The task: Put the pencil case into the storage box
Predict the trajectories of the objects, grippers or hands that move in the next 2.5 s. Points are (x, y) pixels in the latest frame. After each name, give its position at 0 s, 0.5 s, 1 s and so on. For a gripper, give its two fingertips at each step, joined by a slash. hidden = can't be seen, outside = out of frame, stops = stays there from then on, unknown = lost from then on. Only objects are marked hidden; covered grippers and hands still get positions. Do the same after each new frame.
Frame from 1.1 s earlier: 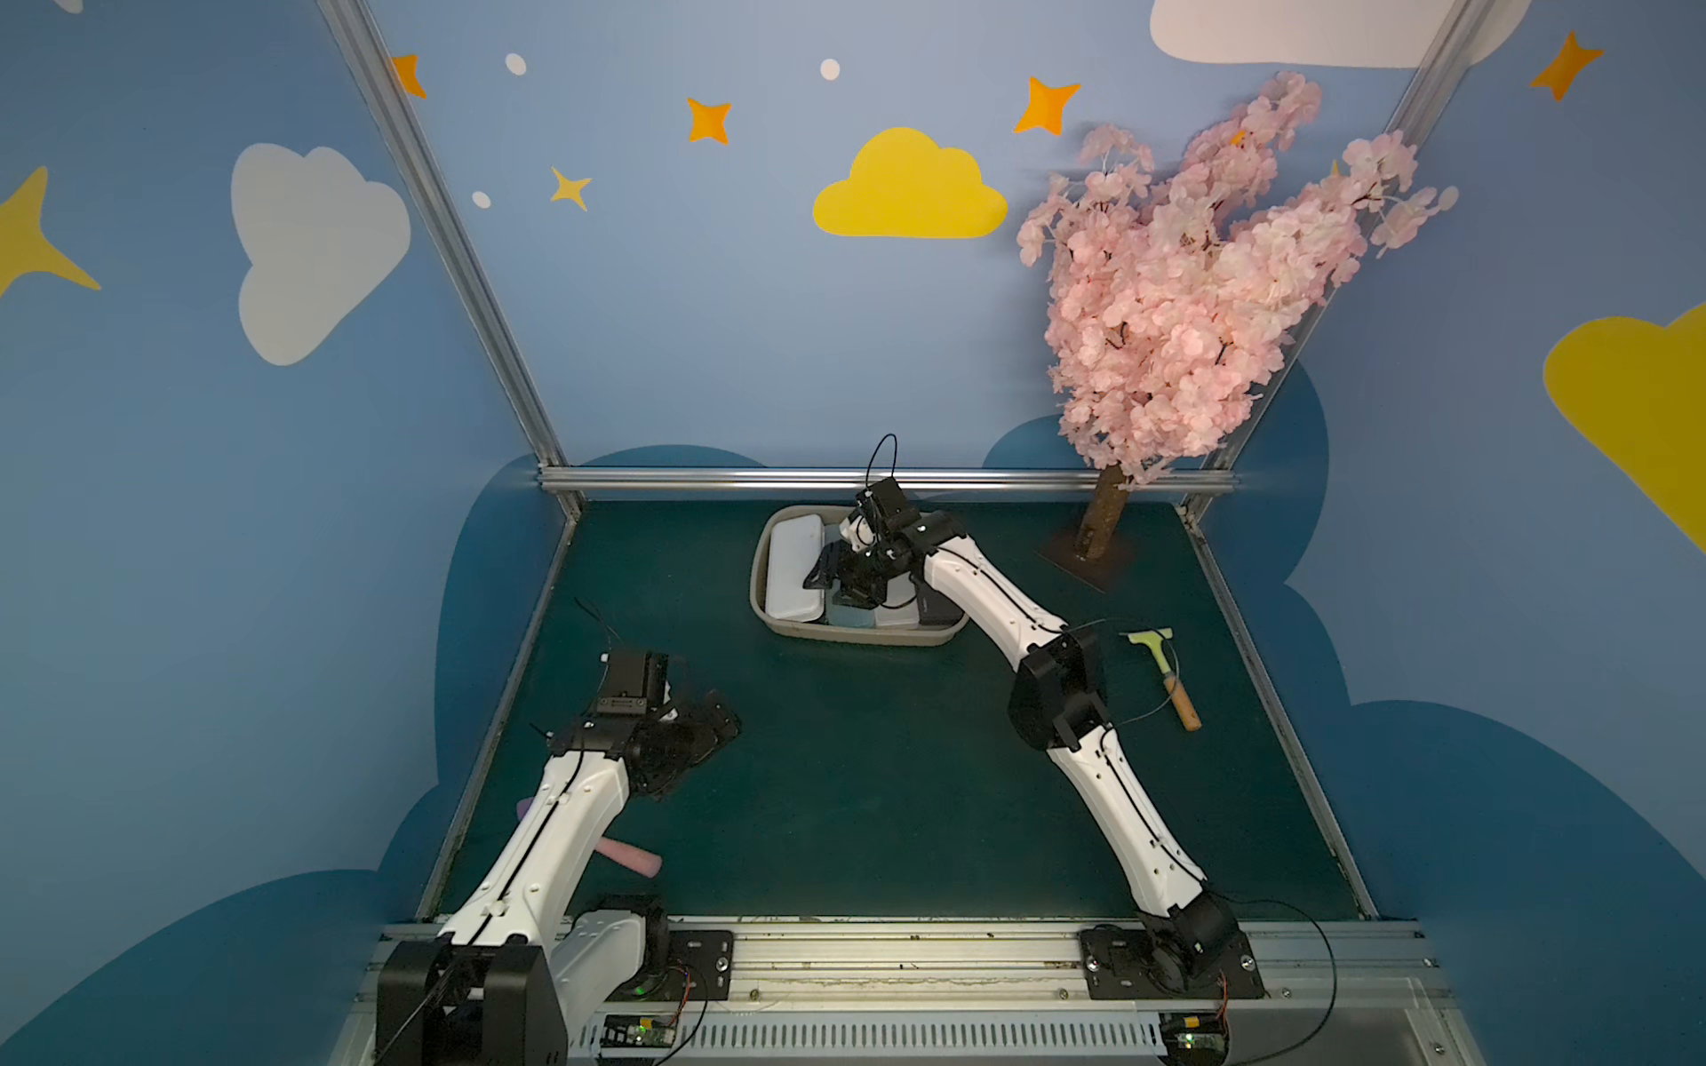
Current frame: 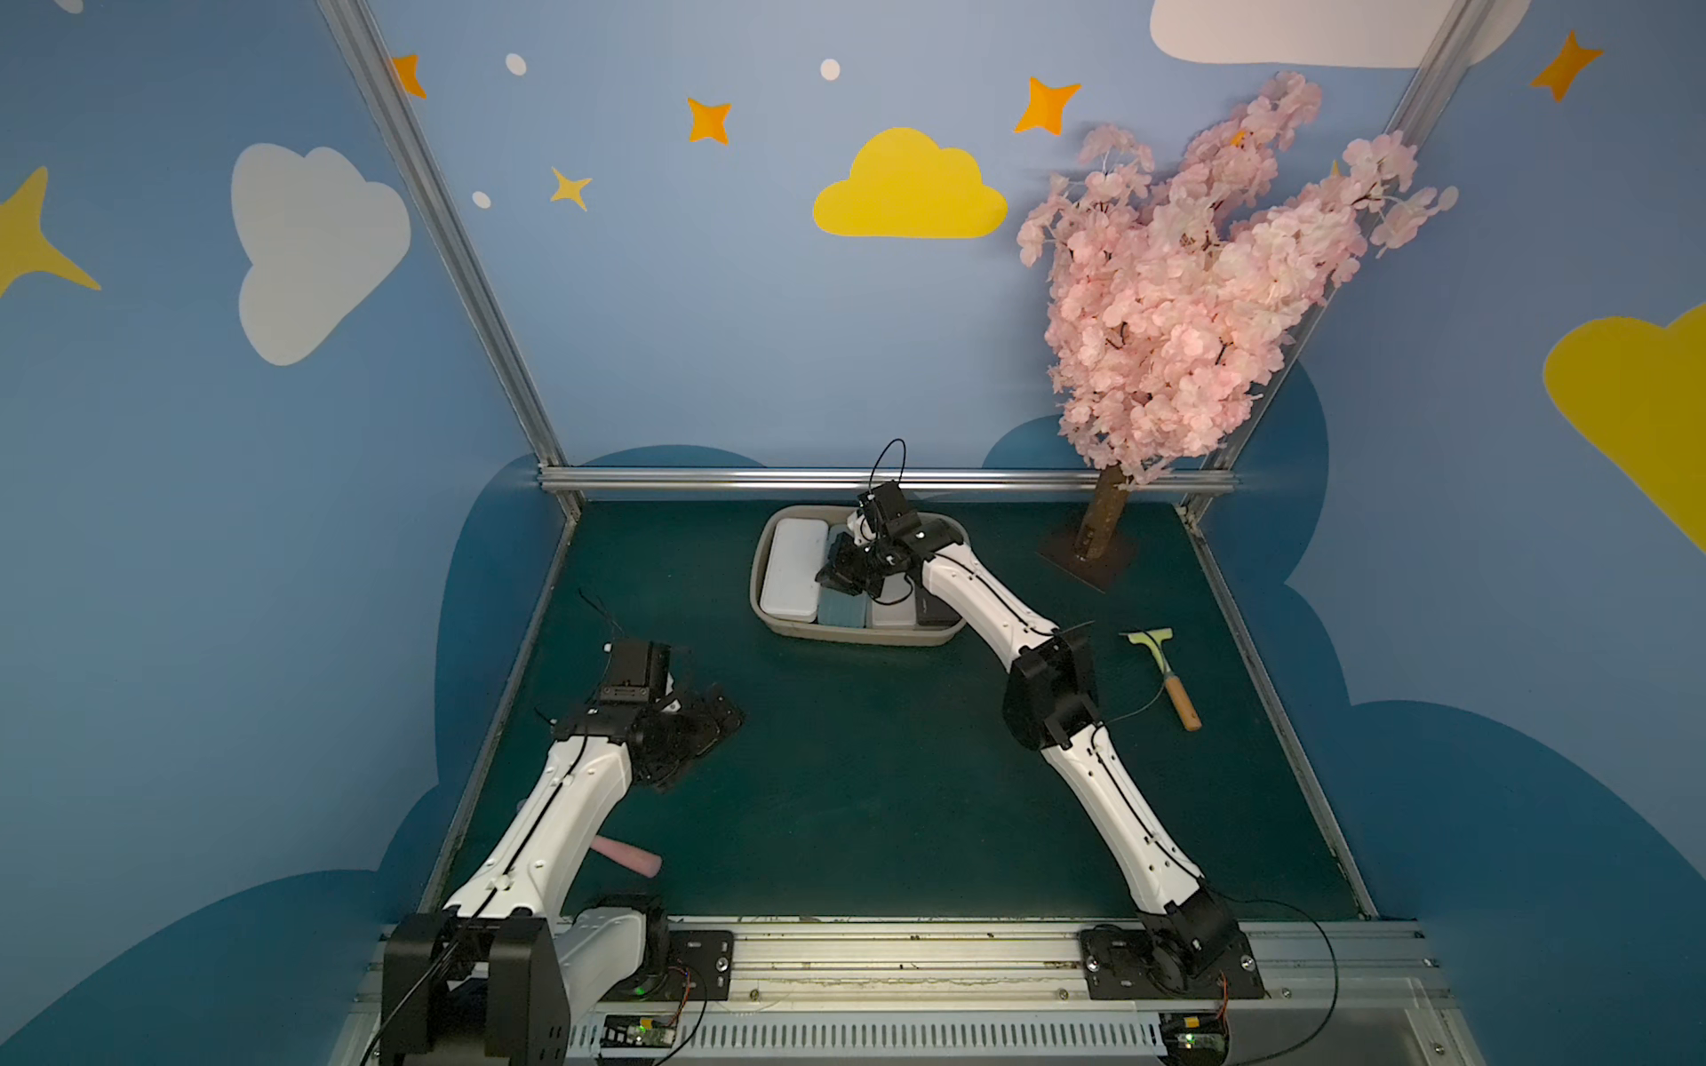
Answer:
left gripper: (680, 746)/(672, 762) (677, 741)/(666, 757) (636, 697)/(644, 701) (596, 660)/(618, 655) (624, 614)/(648, 611) (654, 610)/(678, 608)
right gripper: (818, 576)/(840, 581) (824, 562)/(845, 568) (998, 578)/(1021, 581) (1143, 599)/(1168, 599) (1126, 607)/(1152, 607) (1122, 605)/(1149, 605)

